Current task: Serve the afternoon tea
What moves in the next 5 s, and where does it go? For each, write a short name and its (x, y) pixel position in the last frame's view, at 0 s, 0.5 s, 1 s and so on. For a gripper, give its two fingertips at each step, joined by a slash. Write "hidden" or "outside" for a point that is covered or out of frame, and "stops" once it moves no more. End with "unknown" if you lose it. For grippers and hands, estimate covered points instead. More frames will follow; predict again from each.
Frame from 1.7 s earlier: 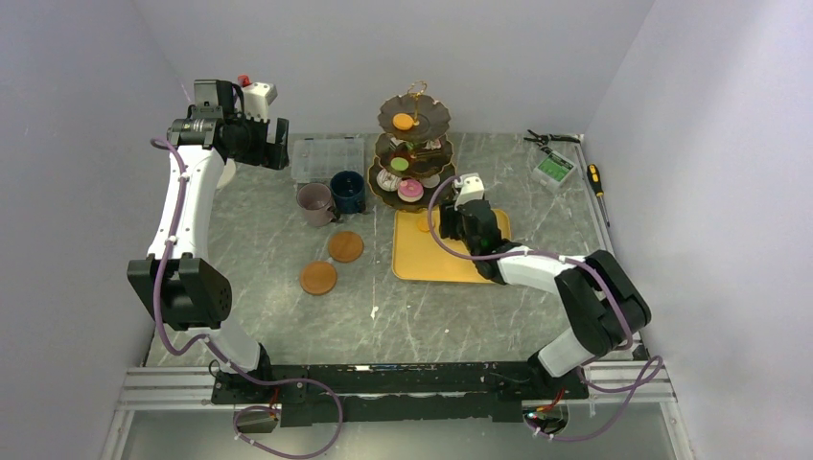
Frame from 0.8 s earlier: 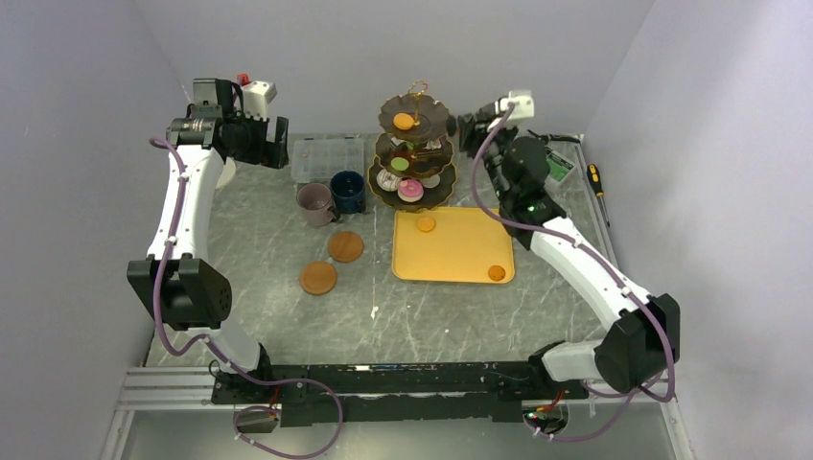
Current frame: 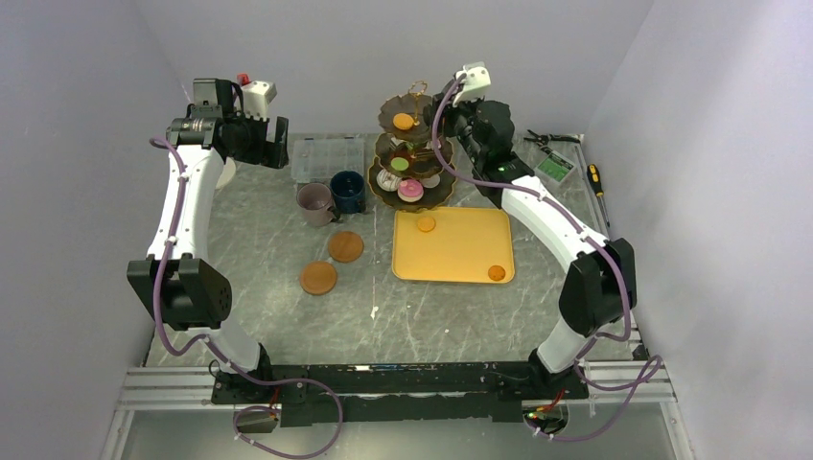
round orange biscuit: (426, 224) (426, 224) (426, 224) (426, 224) hidden hidden (419, 121) (417, 119) hidden (420, 128) (420, 128)
black tongs: (457, 114) (456, 154) (454, 195) (451, 227) (446, 225) (452, 212) (452, 144) (449, 132) (448, 127) (459, 136) (490, 207)
robot's right gripper: (430, 104)/(453, 97) (436, 115)/(461, 107) (428, 188)/(451, 179) (420, 217)/(442, 208) (416, 217)/(437, 208) (421, 213)/(435, 207) (425, 130)/(442, 123) (420, 117)/(436, 110) (419, 116)/(441, 107) (424, 121)/(448, 111) (466, 201)/(489, 196)

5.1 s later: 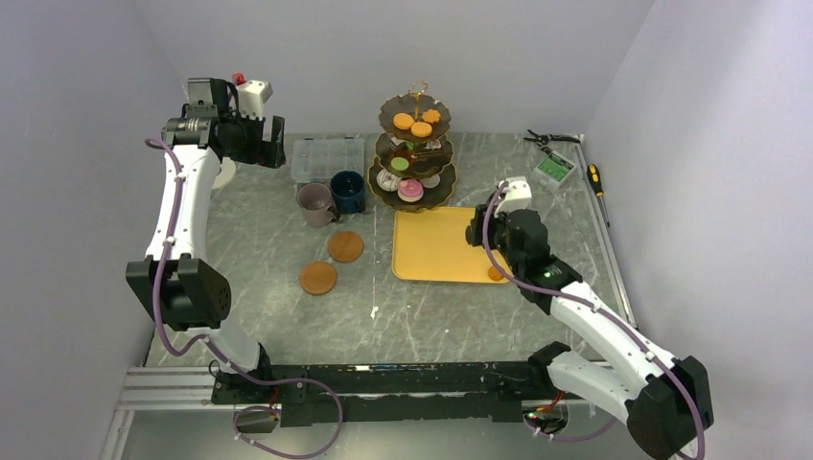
swirled orange cookie: (497, 272) (497, 272) hidden hidden hidden hidden hidden hidden hidden hidden (447, 103)
black tongs: (500, 233) (509, 248) (513, 257) (512, 259) (511, 259) (502, 259) (494, 259) (484, 259) (480, 257) (478, 222) (477, 129)
robot's right gripper: (474, 219)/(496, 216) (491, 238)/(514, 240) (493, 248)/(516, 251) (493, 249)/(516, 254) (495, 247)/(517, 254) (487, 247)/(509, 253) (475, 247)/(496, 252) (469, 250)/(489, 253) (468, 250)/(485, 252) (457, 210)/(474, 210) (465, 104)/(484, 105)

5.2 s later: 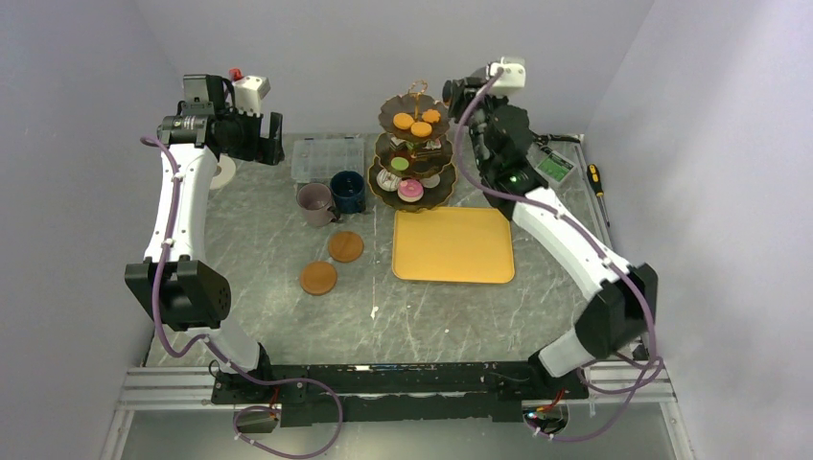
swirled orange cookie: (447, 103) (435, 88) (422, 89) (417, 102) (431, 112) (437, 105) (423, 98) stops
black tongs: (476, 97) (463, 78) (451, 77) (446, 81) (471, 92) (493, 109) (484, 120) (479, 177) (470, 232) (463, 239) (459, 244)
robot's right gripper: (456, 81)/(474, 82) (443, 62)/(459, 62) (425, 70)/(440, 70) (420, 72)/(440, 72) (452, 74)/(474, 75) (469, 89)/(491, 91) (464, 101)/(484, 103) (469, 169)/(486, 178) (461, 227)/(475, 245) (458, 236)/(471, 265) (424, 216)/(450, 238)

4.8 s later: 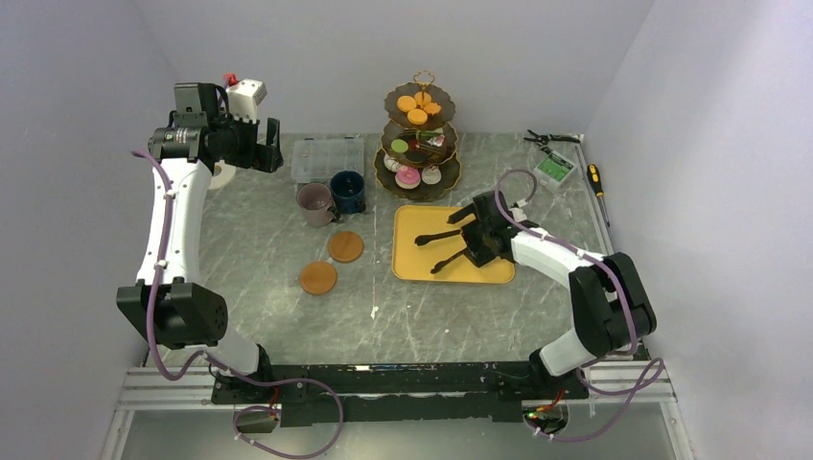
black tongs: (459, 244) (459, 244) (459, 244) (464, 244) (478, 243) (509, 234) stops
yellow tray: (453, 245) (453, 245) (454, 245) (458, 245) (472, 243) (508, 238) stops
round wooden coaster: (346, 247) (346, 247) (346, 247) (346, 247) (346, 247) (346, 247) (346, 247) (354, 250) (377, 259) (403, 265) (406, 266)
robot's left gripper: (247, 153)/(282, 161) (247, 154)/(282, 161) (246, 155)/(280, 163) (243, 156)/(278, 162) (244, 157)/(278, 163) (244, 157)/(279, 164) (244, 159)/(278, 166) (242, 181)/(274, 185) (248, 205)/(279, 210) stops
robot's right gripper: (450, 222)/(466, 252) (375, 214)/(400, 217) (392, 237)/(406, 234) (401, 240)/(416, 237) (415, 241)/(417, 241) (450, 247)/(456, 247) (378, 235)/(391, 231) (353, 247)/(359, 243) (388, 254)/(392, 251) (418, 258)/(423, 257) (374, 248)/(391, 239)

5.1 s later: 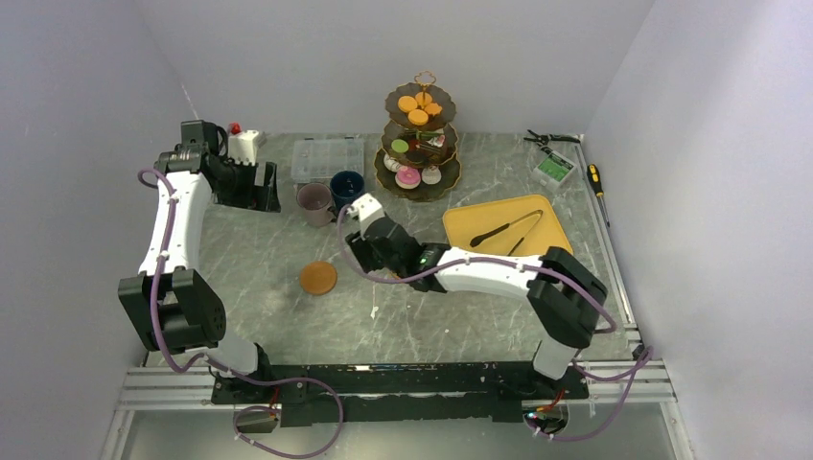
round wooden coaster: (318, 277) (318, 277) (323, 275) (338, 269) (349, 265) stops
mauve mug: (316, 205) (316, 205) (316, 205) (316, 205) (316, 205) (316, 205) (316, 205) (315, 210) (313, 220) (319, 228) (329, 231)
robot's left gripper: (248, 204)/(279, 208) (241, 204)/(274, 206) (238, 202)/(271, 204) (237, 199)/(269, 201) (241, 200)/(273, 201) (277, 181)/(302, 184) (296, 196)/(308, 198) (303, 201)/(304, 201) (295, 218)/(296, 218) (305, 218)/(305, 219) (314, 221)/(314, 222)
robot's right gripper: (358, 252)/(375, 239) (328, 268)/(343, 251) (318, 272)/(325, 262) (338, 268)/(344, 260) (365, 261)/(373, 254) (358, 226)/(377, 214) (376, 232)/(396, 220) (369, 235)/(389, 223) (335, 244)/(358, 226) (333, 255)/(352, 239) (339, 251)/(348, 244)

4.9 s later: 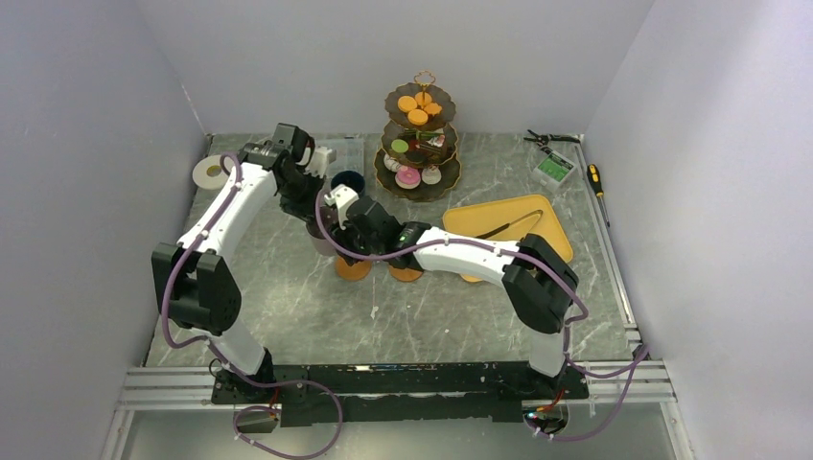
mauve mug: (327, 231) (350, 232) (388, 238) (404, 250) (408, 254) (408, 254) (408, 254) (408, 254) hidden hidden hidden
dark blue mug: (348, 192) (348, 192) (348, 192) (348, 192) (348, 192) (348, 192) (348, 192) (344, 199) (329, 212) (331, 226) (333, 228)
robot's left gripper: (313, 221)/(314, 222) (310, 210)/(331, 216) (308, 201)/(338, 210) (308, 199)/(338, 209) (308, 197)/(338, 208) (321, 179)/(347, 190) (329, 183)/(342, 187) (333, 202)/(335, 203) (316, 209)/(319, 210) (317, 223)/(320, 224) (316, 221)/(320, 222)
robot's right gripper: (338, 252)/(349, 243) (355, 254)/(359, 251) (404, 259)/(409, 256) (416, 272)/(420, 269) (409, 272)/(430, 261) (401, 243)/(428, 232) (408, 245)/(432, 235) (406, 244)/(428, 234) (354, 243)/(379, 227) (339, 249)/(357, 234) (342, 244)/(346, 241)

